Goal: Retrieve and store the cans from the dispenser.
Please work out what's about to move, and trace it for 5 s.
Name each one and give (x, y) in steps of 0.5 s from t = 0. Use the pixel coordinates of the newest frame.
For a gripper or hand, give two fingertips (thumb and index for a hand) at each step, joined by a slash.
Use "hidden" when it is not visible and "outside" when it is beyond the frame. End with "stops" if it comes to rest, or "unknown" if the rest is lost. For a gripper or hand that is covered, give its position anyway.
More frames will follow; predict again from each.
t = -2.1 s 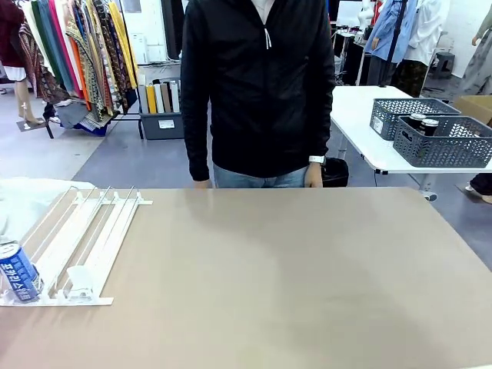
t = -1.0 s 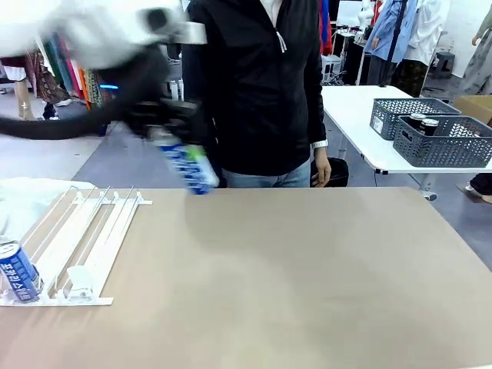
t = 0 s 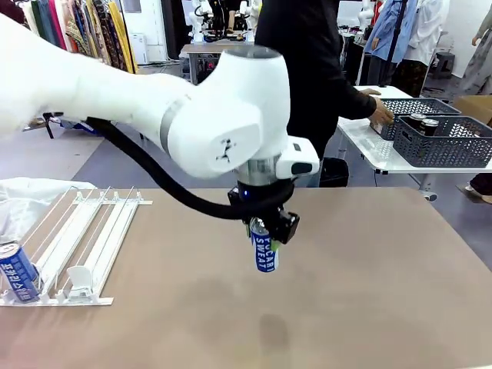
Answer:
blue Pocari Sweat can: (264, 244) (265, 255) (266, 258) (268, 258) (268, 258) (268, 258) (268, 258) (268, 258) (268, 258) (270, 257) (272, 256)
gray plastic basket: (414, 119) (432, 98) (449, 94) (422, 178) (405, 230) (406, 236) stops
hand on the left: (388, 112)/(394, 120) (403, 94)/(411, 101) (400, 85)/(413, 94) (364, 144)/(368, 159) (344, 173)/(341, 194) (318, 176)/(315, 198) (234, 196)/(228, 207) (219, 200)/(214, 211) (227, 192)/(222, 202) (252, 210)/(246, 228) (281, 234)/(274, 262)
hand on the right: (374, 96)/(381, 94) (385, 86)/(395, 85) (395, 84)/(408, 83) (392, 142)/(405, 144) (401, 178)/(414, 182) (384, 178)/(403, 187) (313, 189)/(319, 197) (304, 190)/(309, 199) (309, 190)/(314, 199) (317, 190)/(321, 199) (326, 189)/(330, 198)
robot's left gripper: (273, 252)/(253, 238) (273, 271)/(257, 255) (273, 268)/(256, 253) (283, 260)/(254, 237) (277, 227)/(238, 211) (129, 177)/(98, 188) outside outside outside outside outside

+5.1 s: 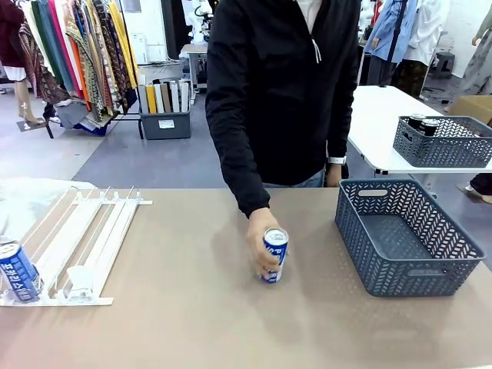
blue Pocari Sweat can: (273, 256) (355, 214) (390, 201) (392, 206) (394, 210) stops
blue Pocari Sweat can: (19, 272) (19, 272) (19, 272) (19, 272) (19, 272) (19, 272) (19, 272) (18, 269) (11, 252) (1, 216) (0, 196)
hand on the left: (287, 239)/(280, 268) (365, 200)/(369, 218) (359, 184)/(364, 195) (297, 183)/(296, 192) (241, 185)/(236, 192) (216, 195)/(212, 207) (215, 196)/(211, 207) (216, 192)/(211, 204) (219, 191)/(214, 203) (229, 196)/(224, 208) (247, 198)/(242, 208)
hand on the right: (327, 189)/(331, 198) (341, 185)/(344, 194) (339, 186)/(342, 195) (327, 190)/(332, 200) (317, 193)/(321, 203) (309, 193)/(314, 203) (306, 194)/(311, 204) (304, 193)/(309, 203) (307, 194)/(312, 204) (319, 194)/(323, 204) (334, 196)/(338, 206)
robot's left gripper: outside outside (24, 227)/outside (34, 249)/outside (32, 264)/outside (26, 271)/outside (22, 273)/outside (21, 272)/outside (21, 259)/outside outside outside

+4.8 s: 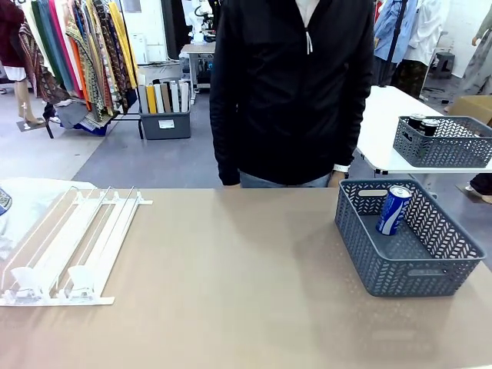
blue Pocari Sweat can: (0, 195) (0, 198) (35, 189) (229, 197) (246, 236) (256, 258) (253, 256) (251, 254) (251, 254) (251, 254) (355, 182)
hand on the left: (241, 198)/(236, 209) (255, 197)/(250, 208) (264, 194)/(258, 205) (258, 193)/(252, 204) (245, 194)/(240, 205) (236, 194)/(231, 206) (232, 194)/(227, 206) (228, 194)/(223, 205) (244, 193)/(237, 204) (274, 241)/(232, 265) (367, 165)/(374, 183)
hand on the right: (328, 195)/(332, 205) (343, 198)/(347, 208) (351, 199)/(354, 209) (346, 200)/(350, 210) (332, 199)/(336, 209) (324, 198)/(328, 208) (323, 199)/(327, 209) (322, 199)/(326, 209) (321, 198)/(324, 208) (323, 194)/(327, 204) (324, 188)/(327, 198)
robot's left gripper: outside outside (61, 191)/(34, 185) (230, 203)/(210, 193) (266, 261)/(250, 246) (256, 260)/(240, 248) (253, 261)/(236, 251) (261, 255)/(231, 239) (246, 199)/(209, 187) (99, 164)/(63, 177) outside

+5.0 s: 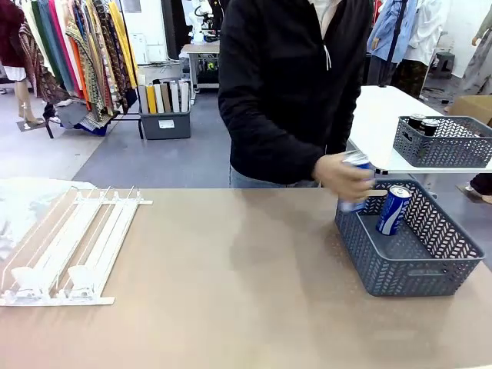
blue Pocari Sweat can: (394, 210) (394, 210) (394, 210) (394, 210) (394, 210) (394, 210) (394, 210) (388, 198) (380, 137) (419, 79) (416, 99)
blue Pocari Sweat can: (355, 182) (378, 219) (383, 227) (383, 227) (383, 227) (383, 227) (383, 227) (378, 212) (373, 145) (401, 81) (399, 100)
gray plastic basket: (406, 236) (406, 236) (406, 236) (406, 236) (406, 236) (406, 236) (406, 236) (403, 220) (402, 145) (435, 73) (427, 94)
hand on the left: (367, 165)/(374, 183) (385, 192)/(395, 212) (333, 172)/(335, 183) (251, 183)/(247, 193) (235, 190)/(230, 200) (254, 181)/(251, 187) (309, 168)/(313, 183) (345, 177)/(344, 202) (359, 127)/(363, 140) (413, 71)/(421, 79) (400, 90)/(406, 98)
hand on the right: (324, 188)/(327, 198) (324, 186)/(328, 195) (321, 190)/(326, 199) (311, 191)/(316, 201) (309, 191)/(314, 201) (329, 182)/(334, 187) (418, 182)/(434, 194) (396, 174)/(412, 177) (375, 114)/(387, 114) (384, 59)/(393, 55) (381, 79)/(389, 76)

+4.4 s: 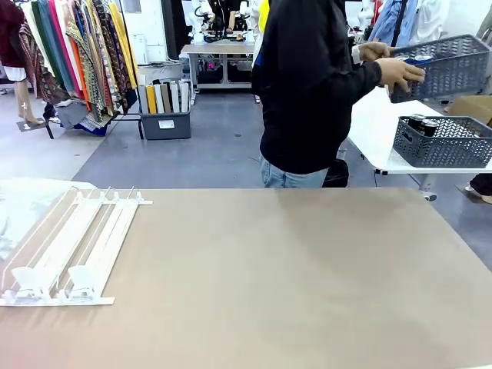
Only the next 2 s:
blue Pocari Sweat can: (419, 75) (417, 95) (414, 115) (414, 123) (414, 123)
blue Pocari Sweat can: (401, 78) (399, 96) (397, 114) (396, 121) (396, 121)
gray plastic basket: (437, 68) (429, 90) (421, 111) (417, 120) (417, 120)
hand on the left: (415, 67)/(424, 75) (403, 86)/(409, 94) (390, 106)/(394, 113) (330, 158)/(328, 167) (246, 195)/(240, 205)
hand on the right: (384, 55)/(394, 51) (382, 75)/(390, 72) (379, 94)/(385, 94) (349, 145)/(352, 148) (314, 183)/(317, 192)

